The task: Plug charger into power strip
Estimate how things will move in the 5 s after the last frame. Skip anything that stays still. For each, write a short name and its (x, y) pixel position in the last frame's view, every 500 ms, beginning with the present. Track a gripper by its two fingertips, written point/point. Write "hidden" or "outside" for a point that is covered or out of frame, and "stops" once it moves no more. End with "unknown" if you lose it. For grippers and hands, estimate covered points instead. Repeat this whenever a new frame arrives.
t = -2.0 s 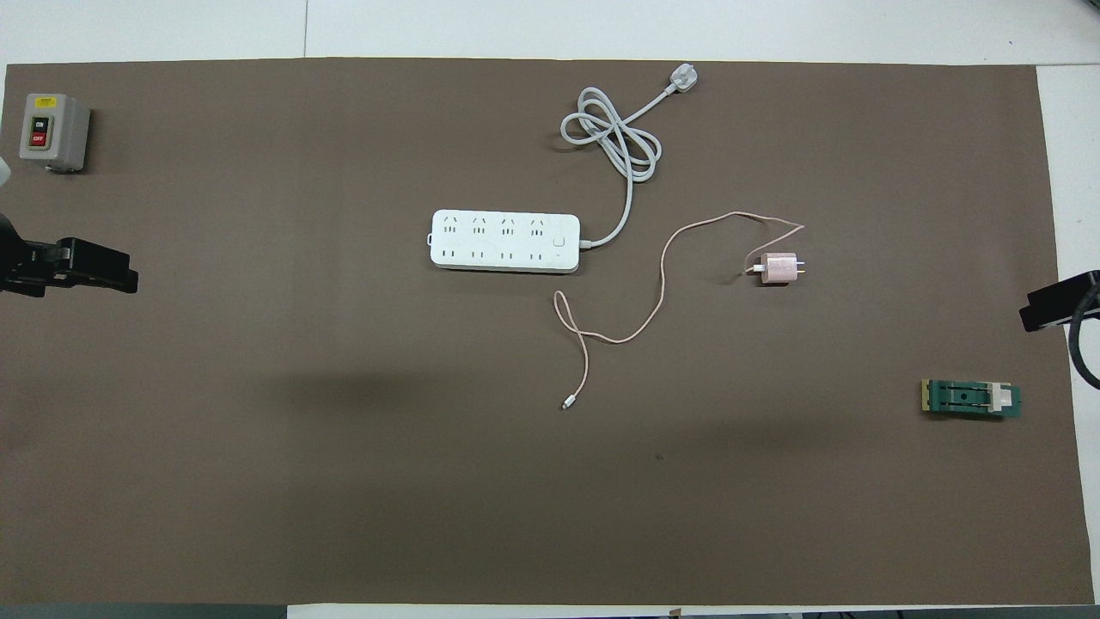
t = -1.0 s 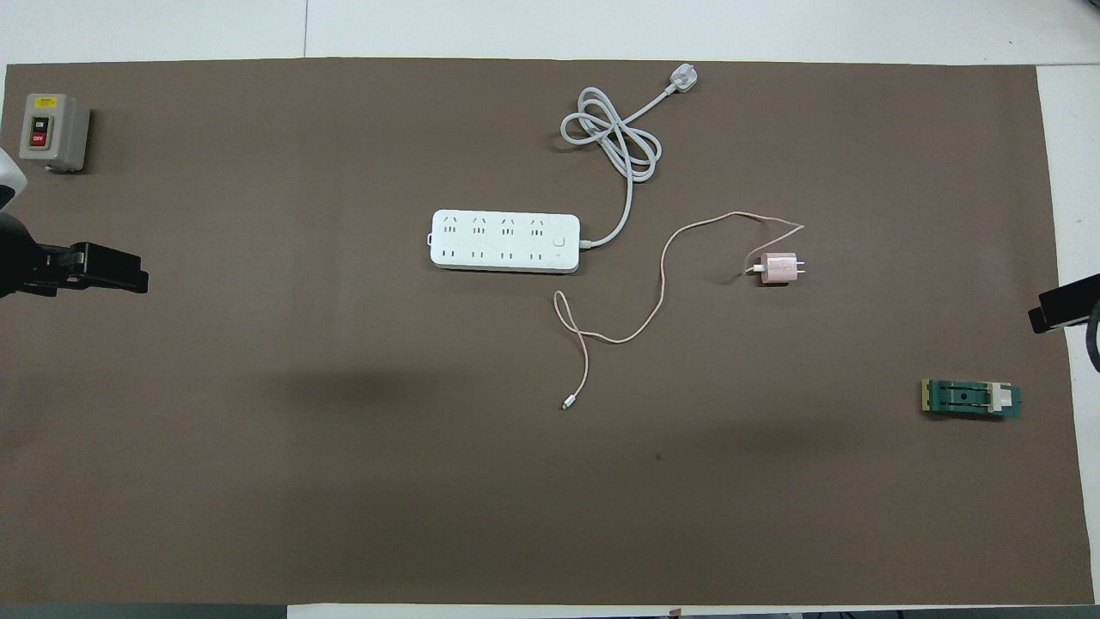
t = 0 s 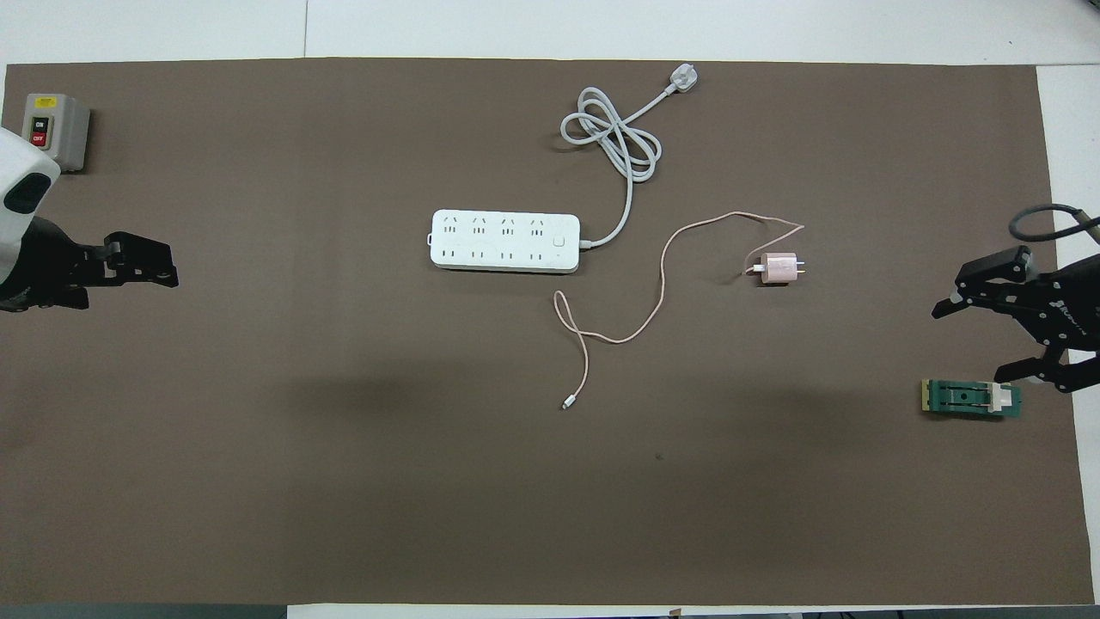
pink charger with cable: (779, 268) (779, 268) (779, 268) (779, 268) (779, 268) (778, 267) (777, 263) (768, 262) (712, 247) (621, 265) (541, 280)
robot's left gripper: (167, 277)/(82, 298) (166, 268)/(88, 310) (161, 257)/(98, 319) (177, 246)/(141, 325) (211, 250)/(157, 314) (194, 269)/(120, 282) (220, 271)/(164, 272) (356, 285)/(334, 293) (432, 279)/(429, 291) (456, 267)/(462, 278) (458, 262)/(464, 279)
robot's right gripper: (1001, 372)/(940, 313) (924, 341)/(889, 275) (859, 324)/(839, 262) (805, 302)/(794, 242) (789, 296)/(780, 238) (779, 293)/(771, 237) (771, 279)/(767, 248) (766, 279)/(762, 248) (705, 266)/(700, 231) (618, 286)/(612, 247) (524, 306)/(518, 266)

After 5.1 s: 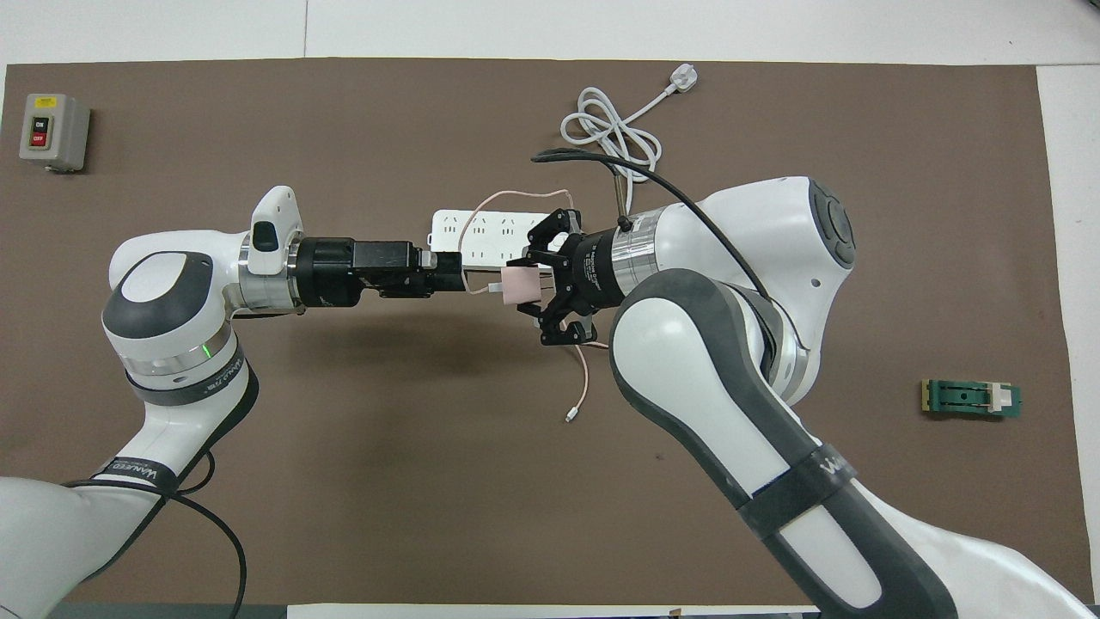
pink charger with cable: (521, 284) (507, 265) (504, 262) (504, 261) (502, 261) (502, 261) (477, 226) (425, 225) (334, 263) (244, 300) (184, 300)
robot's left gripper: (458, 261)/(463, 279) (474, 265)/(478, 282) (481, 267)/(484, 282) (489, 267)/(491, 281) (507, 273)/(507, 277) (507, 273)/(507, 276) (485, 239)/(484, 243) (450, 228)/(443, 233) (341, 278)/(329, 283) (241, 322)/(224, 328) (191, 310)/(171, 316)
robot's right gripper: (520, 307)/(514, 267) (505, 289)/(501, 248) (501, 286)/(497, 245) (500, 287)/(496, 247) (500, 286)/(496, 245) (505, 295)/(503, 229) (571, 270)/(570, 193) (638, 275)/(623, 195) (794, 293)/(740, 229) (921, 288)/(834, 279) (1023, 318)/(929, 336)

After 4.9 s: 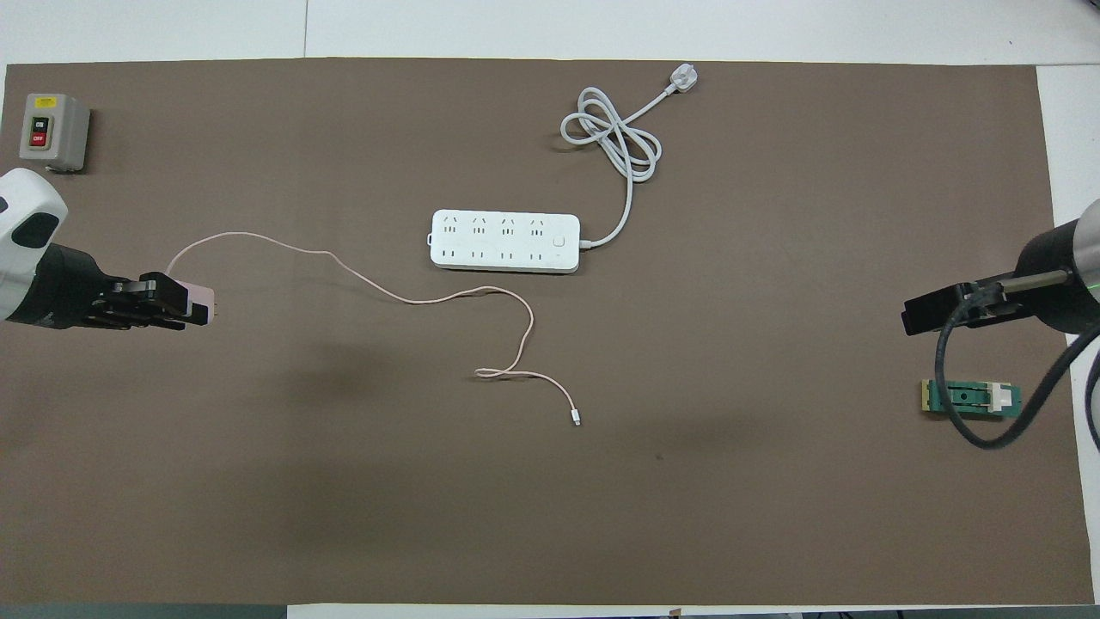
pink charger with cable: (194, 303) (158, 295) (155, 279) (287, 255) (397, 242) hidden hidden hidden hidden hidden hidden
robot's left gripper: (200, 315)/(181, 320) (167, 302)/(146, 315) (178, 273)/(162, 295) (316, 229)/(311, 254) (415, 235)/(412, 257) (433, 219)/(431, 241) (432, 219)/(431, 240) (438, 226)/(439, 246) (445, 227)/(447, 247) (457, 240)/(458, 260) (459, 244)/(460, 264)
robot's right gripper: (1005, 306)/(912, 321) (1042, 329)/(947, 349) (1063, 304)/(967, 320) (1074, 289)/(976, 305) stops

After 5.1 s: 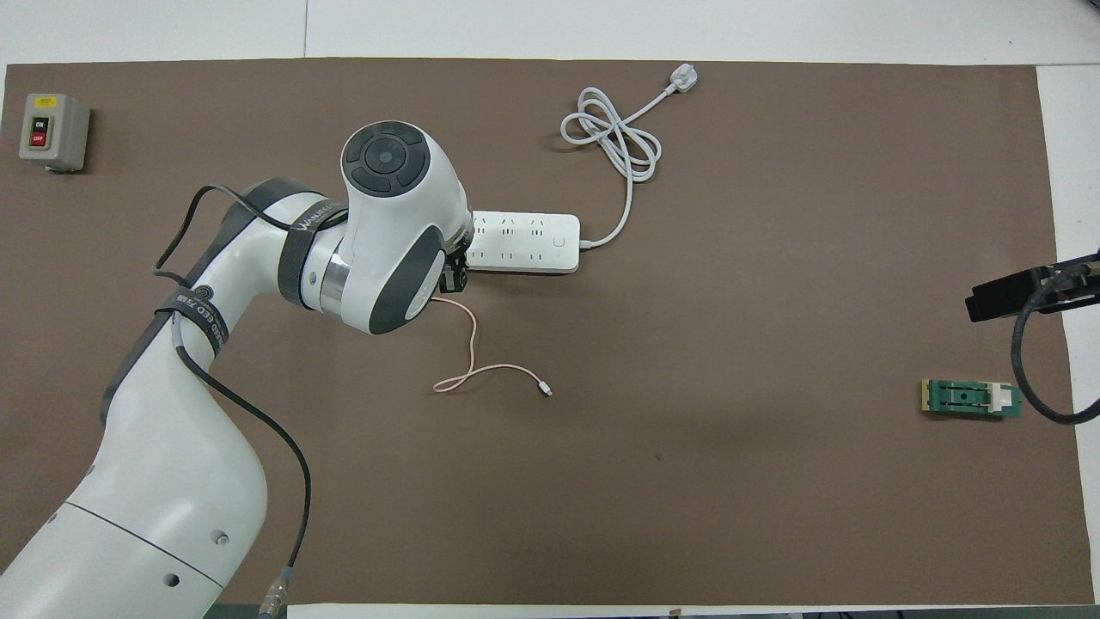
robot's left gripper: (459, 243)/(460, 264) (458, 241)/(459, 261) (458, 239)/(459, 260) (455, 239)/(455, 259) (456, 240)/(456, 260) (456, 241)/(457, 261) (457, 242)/(457, 262) (457, 242)/(457, 262) (455, 241)/(452, 273) (421, 199)/(415, 262) (380, 188)/(354, 255)

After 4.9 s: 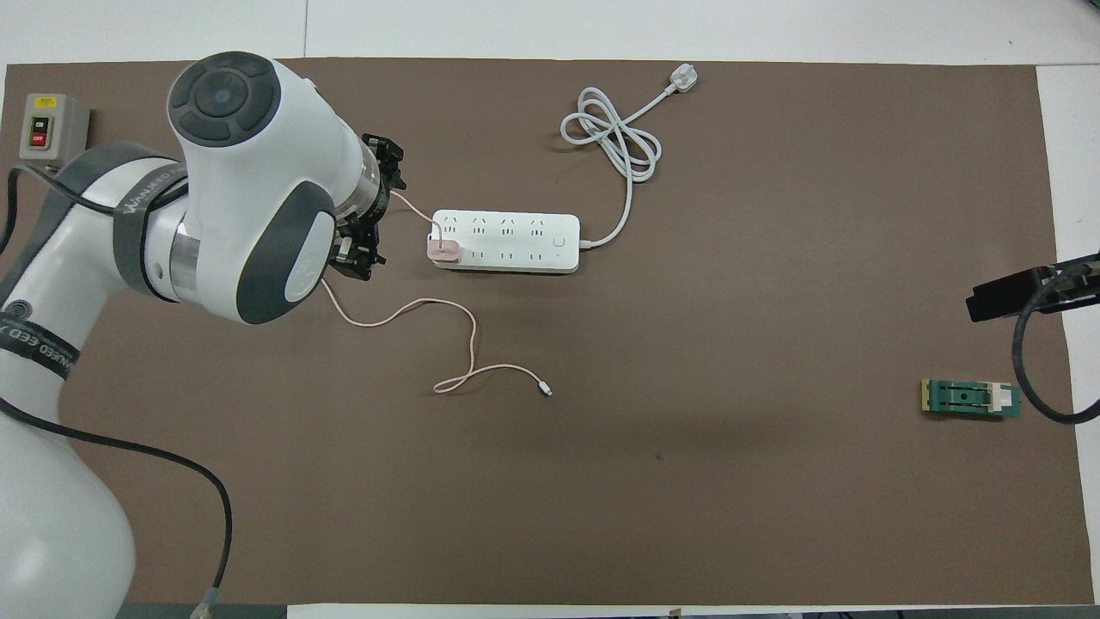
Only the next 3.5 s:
robot's left gripper: (395, 187)/(377, 256) (313, 190)/(261, 248) (199, 218)/(122, 259) (96, 268)/(3, 292) (99, 290)/(5, 309) (105, 291)/(9, 305) (121, 276)/(27, 287) (132, 283)/(39, 282)

